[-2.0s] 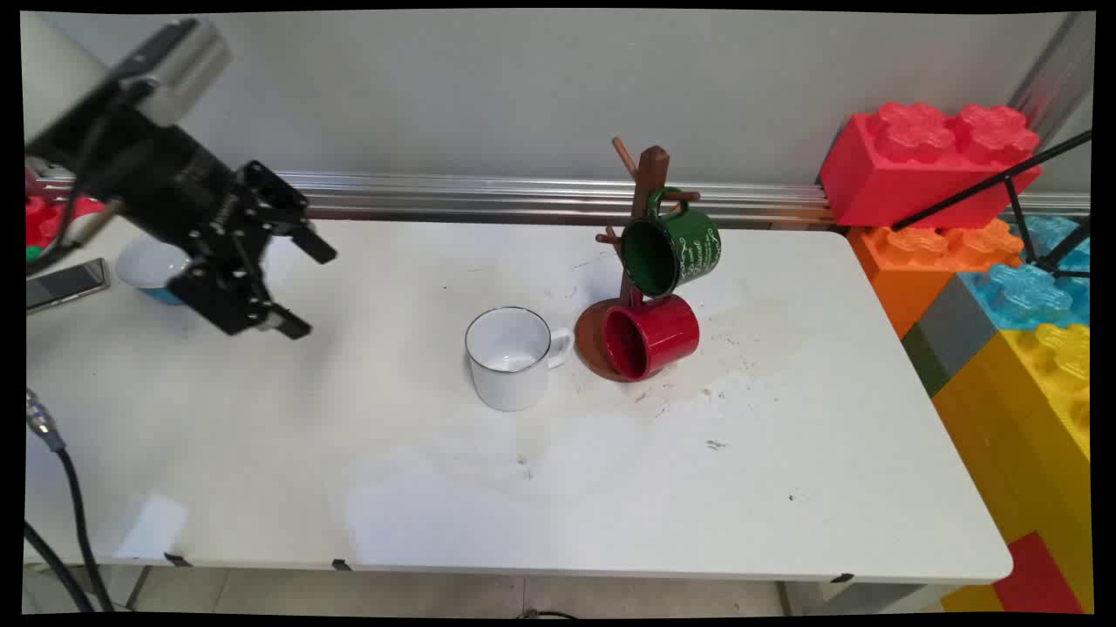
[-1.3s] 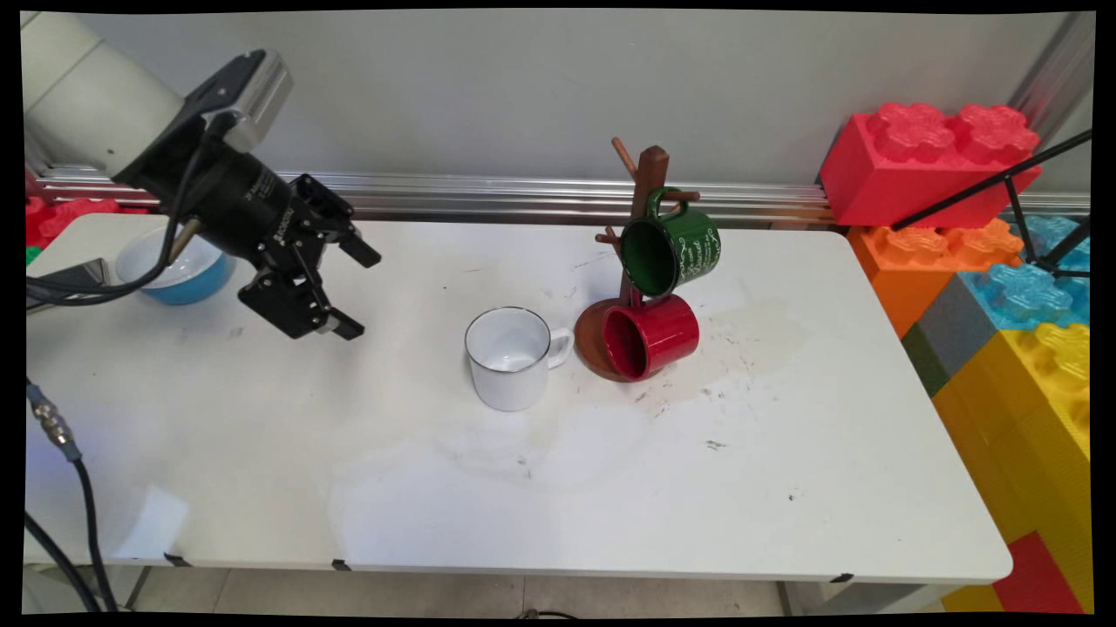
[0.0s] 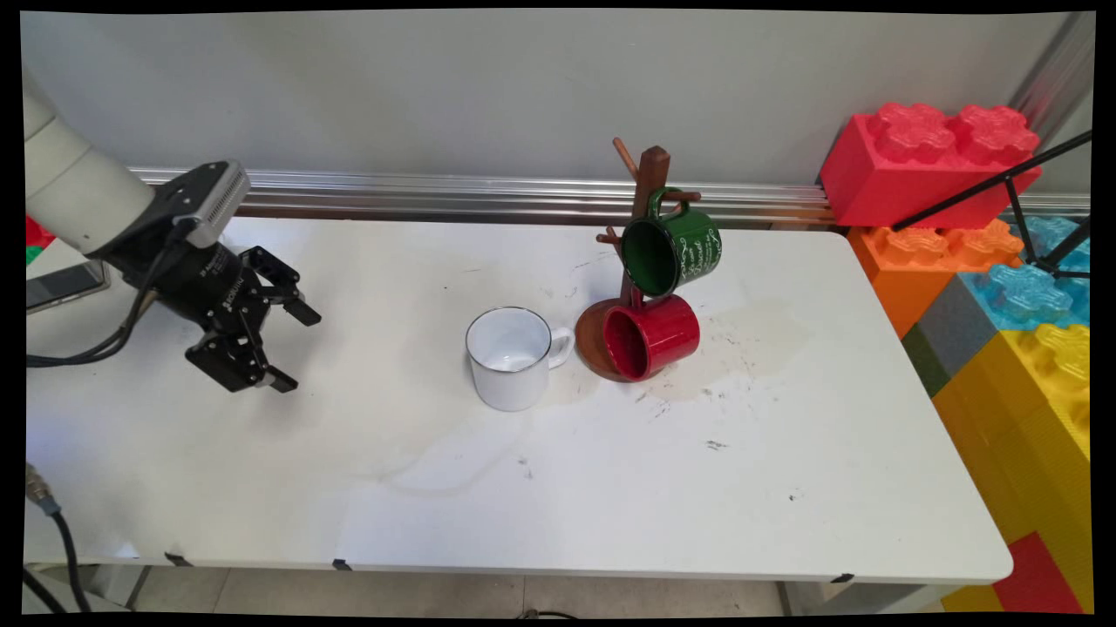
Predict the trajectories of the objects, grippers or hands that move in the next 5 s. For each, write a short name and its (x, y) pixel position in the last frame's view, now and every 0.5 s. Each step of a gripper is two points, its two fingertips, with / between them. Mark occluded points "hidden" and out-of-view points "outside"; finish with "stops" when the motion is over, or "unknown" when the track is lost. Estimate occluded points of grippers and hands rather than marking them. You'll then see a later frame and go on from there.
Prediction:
black robot gripper: (293, 387)/(319, 320) (340, 383)/(358, 317) (451, 369)/(451, 304) (563, 353)/(545, 289) (643, 326)/(609, 268) (679, 314)/(638, 260) (698, 310)/(654, 257) (713, 306)/(667, 254) (724, 299)/(676, 249) (733, 294)/(684, 246) (736, 287)/(689, 246)

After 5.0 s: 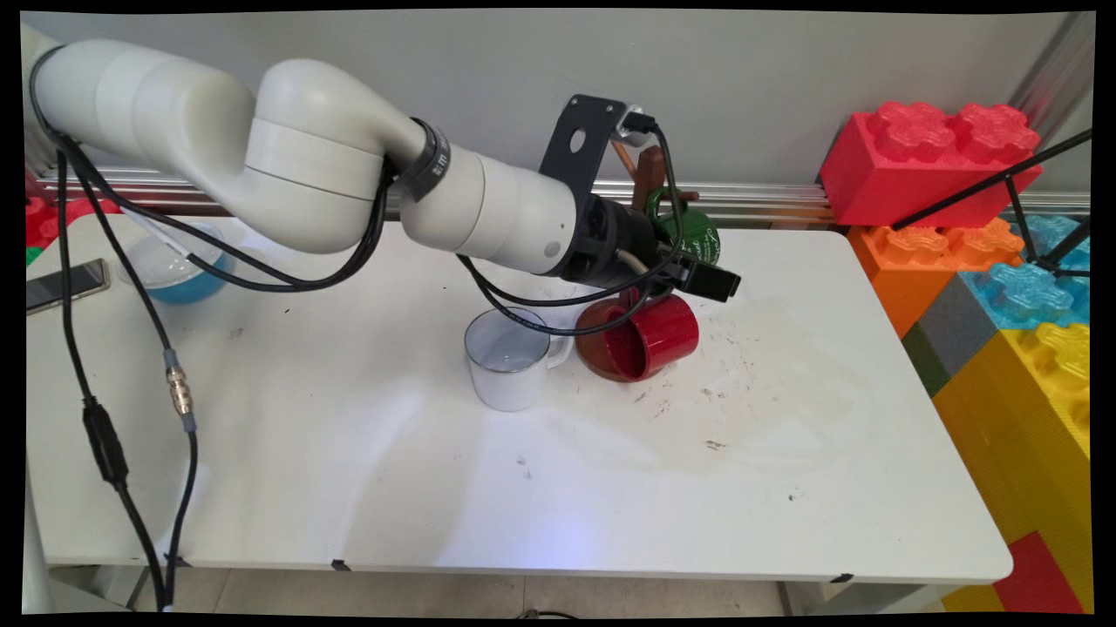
green mug with white lettering: (671, 251) (689, 241) (685, 237) (684, 237) (697, 240) (714, 243) (731, 256) (751, 282) (730, 293) (699, 299) (668, 307)
black robot gripper: (736, 287)/(689, 246) (723, 270)/(706, 254) (713, 263)/(703, 253) (710, 263)/(700, 253) (724, 266)/(713, 255) (741, 269)/(731, 259) (759, 281)/(749, 270) (777, 304)/(767, 293) (749, 318)/(741, 307) (709, 329)/(704, 319) (670, 342)/(667, 331)

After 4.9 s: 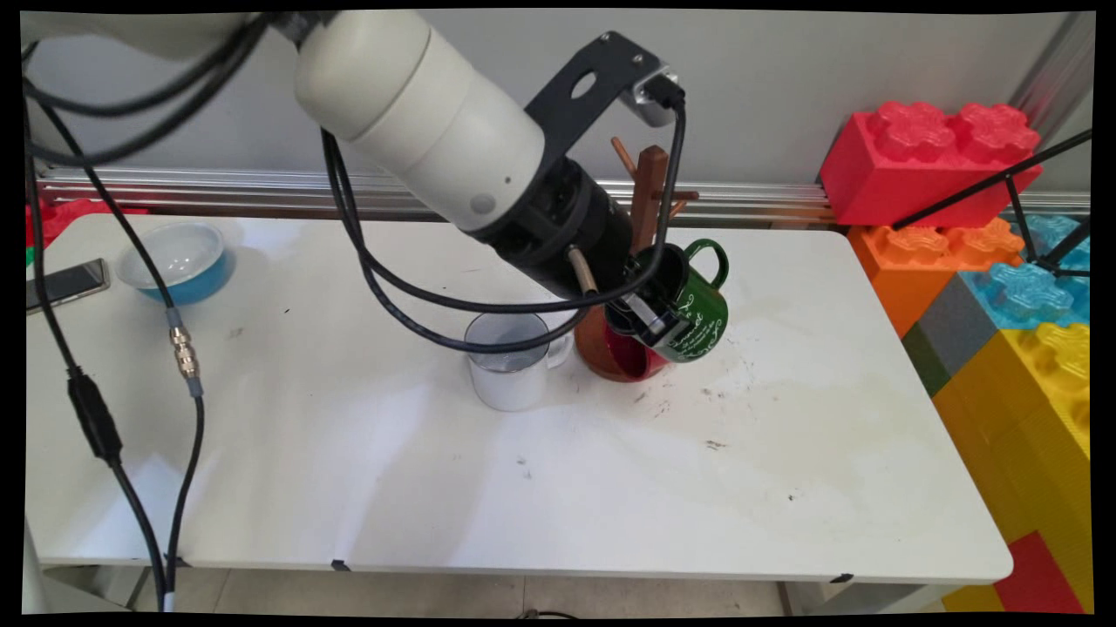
green mug with white lettering: (671, 305) (648, 318) (625, 332) (605, 354) (573, 377) (557, 394) (543, 413) (533, 429) (528, 437) (525, 442) (521, 446)
black robot gripper: (675, 340)/(671, 329) (641, 354)/(642, 343) (609, 368)/(613, 358) (586, 387)/(591, 377) (551, 411)/(557, 402) (536, 430)/(543, 421) (524, 451)/(531, 442) (516, 467)/(523, 458) (512, 474)/(519, 465) (509, 478)/(516, 469) (506, 482)/(513, 474)

